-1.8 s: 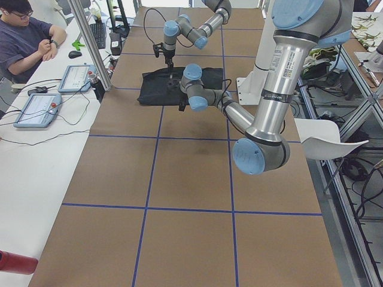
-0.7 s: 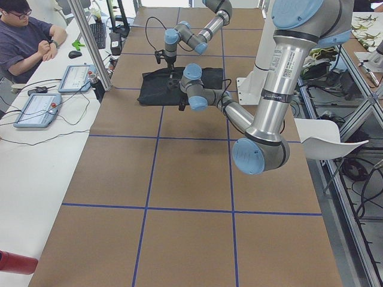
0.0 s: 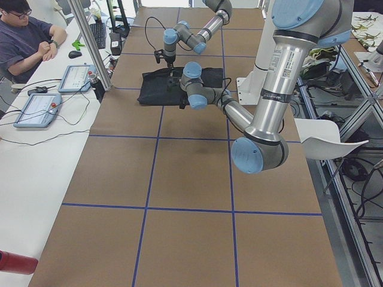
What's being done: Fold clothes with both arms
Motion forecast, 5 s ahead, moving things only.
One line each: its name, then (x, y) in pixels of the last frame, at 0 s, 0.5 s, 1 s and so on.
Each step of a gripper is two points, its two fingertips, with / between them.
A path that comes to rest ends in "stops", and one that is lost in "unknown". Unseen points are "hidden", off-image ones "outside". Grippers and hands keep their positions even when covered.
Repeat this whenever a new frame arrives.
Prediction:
robot's left gripper: (181, 107)/(183, 93) (181, 103)/(183, 90) (181, 100)/(183, 86) (181, 97)/(183, 83) (179, 94)/(181, 80) (179, 92)/(181, 79) (179, 89)/(182, 75) stops
robot's right gripper: (172, 74)/(170, 66) (171, 70)/(169, 62) (168, 62)/(166, 55) (170, 64)/(168, 57) (174, 69)/(172, 63) (181, 75)/(179, 68) (189, 73)/(187, 66) (197, 70)/(195, 63) (206, 69)/(203, 63) stops

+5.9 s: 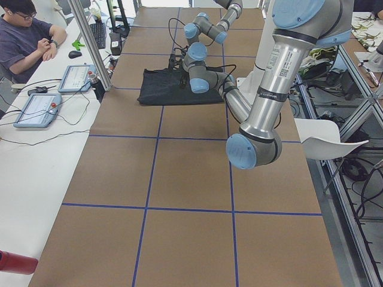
robot's right gripper: (203, 68)/(201, 62) (203, 65)/(201, 59) (202, 64)/(199, 58) (203, 69)/(200, 63) (203, 70)/(200, 64) (201, 69)/(198, 63) (198, 67)/(195, 61) (198, 65)/(195, 59) (195, 64)/(192, 58) (190, 69)/(188, 63) (186, 71)/(184, 65)

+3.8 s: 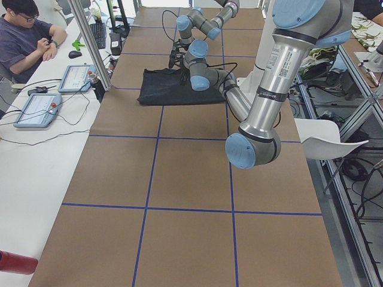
robot's right gripper: (196, 64)/(193, 58) (192, 67)/(190, 61) (187, 71)/(185, 65) (184, 69)/(182, 63) (182, 65)/(180, 60) (180, 63)/(179, 57) (178, 67)/(176, 61) (175, 71)/(173, 65) (174, 71)/(172, 65) (172, 68)/(170, 62) (172, 68)/(170, 62)

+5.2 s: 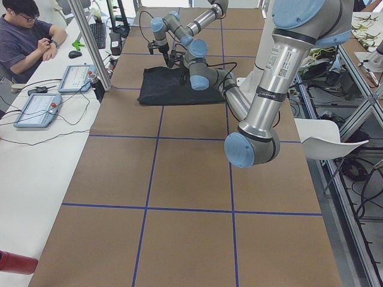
robot's left gripper: (181, 82)/(184, 67) (181, 82)/(184, 68) (181, 83)/(184, 68) (181, 83)/(184, 69) (181, 83)/(184, 68) (181, 83)/(184, 69) (181, 83)/(184, 68) (190, 83)/(190, 68) (208, 84)/(206, 70) (220, 93)/(218, 79) (223, 101)/(220, 88)
robot's right gripper: (170, 66)/(169, 60) (166, 65)/(164, 59) (161, 67)/(159, 62) (158, 68)/(156, 62) (158, 69)/(156, 63) (158, 68)/(157, 62) (160, 66)/(160, 60) (170, 59)/(171, 54) (181, 50)/(182, 46) (187, 46)/(188, 43) (188, 46)/(189, 42)

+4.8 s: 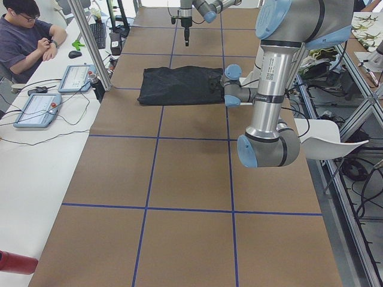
robot's left gripper: (222, 98)/(219, 85) (225, 103)/(223, 91) (228, 101)/(226, 93) (229, 100)/(227, 93) (227, 100)/(225, 92) (224, 100)/(223, 93) (224, 98)/(224, 96) (222, 92)/(222, 92) (223, 86)/(223, 86) stops
robot's right gripper: (188, 46)/(188, 42) (188, 46)/(189, 42) (188, 46)/(189, 43) (189, 46)/(189, 43) (189, 47)/(189, 43) (189, 47)/(189, 43) (189, 47)/(189, 44) (193, 51)/(194, 48) (201, 60)/(203, 56) (210, 69)/(213, 64) (211, 71)/(215, 66)

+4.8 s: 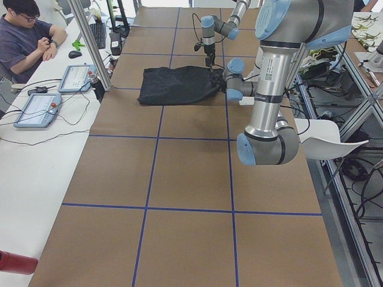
robot's right gripper: (211, 70)/(214, 65) (212, 71)/(215, 66) (216, 73)/(219, 67) (218, 74)/(221, 68) (218, 74)/(221, 68) (218, 73)/(221, 69) (217, 73)/(219, 70) (217, 72)/(219, 70) (218, 71)/(218, 71) (219, 68)/(219, 68) (226, 63)/(227, 62)

